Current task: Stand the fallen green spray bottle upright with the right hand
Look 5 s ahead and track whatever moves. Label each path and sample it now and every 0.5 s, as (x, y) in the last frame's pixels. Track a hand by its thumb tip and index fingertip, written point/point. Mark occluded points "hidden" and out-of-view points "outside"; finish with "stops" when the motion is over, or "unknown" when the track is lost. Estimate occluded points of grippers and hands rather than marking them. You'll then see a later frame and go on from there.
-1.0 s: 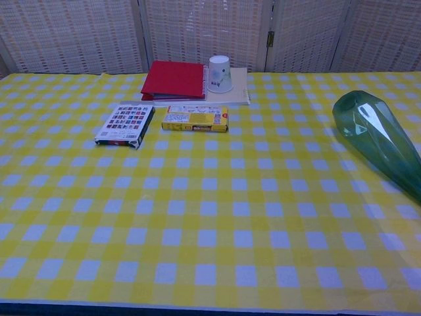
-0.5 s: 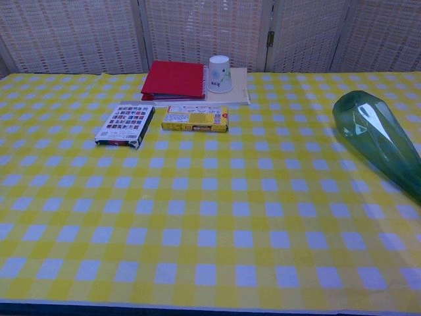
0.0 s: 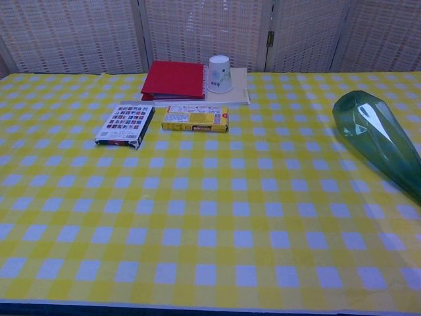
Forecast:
green spray bottle: (388, 147) (388, 147) (388, 147) (387, 147) (378, 145) (372, 143) (369, 141) (368, 144) (368, 144) (368, 144) (362, 142)
right robot hand: outside (420, 178)/(403, 140) (420, 187)/(389, 151) (420, 197)/(376, 163) (402, 192)/(345, 158) (359, 180)/(307, 144) (336, 161)/(288, 122) (353, 154)/(309, 113) (392, 158)/(349, 114) (373, 162)/(341, 124) (359, 159)/(334, 128)

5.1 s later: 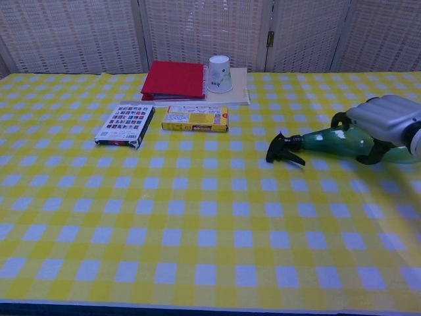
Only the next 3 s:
green spray bottle: (360, 142) (352, 92) (369, 88) (381, 106) (395, 118) (403, 124) (403, 124)
right robot hand: (356, 158)/(332, 128) (336, 102)/(335, 58) (359, 86)/(361, 69) (376, 105)/(371, 90) (391, 126)/(386, 109) outside outside

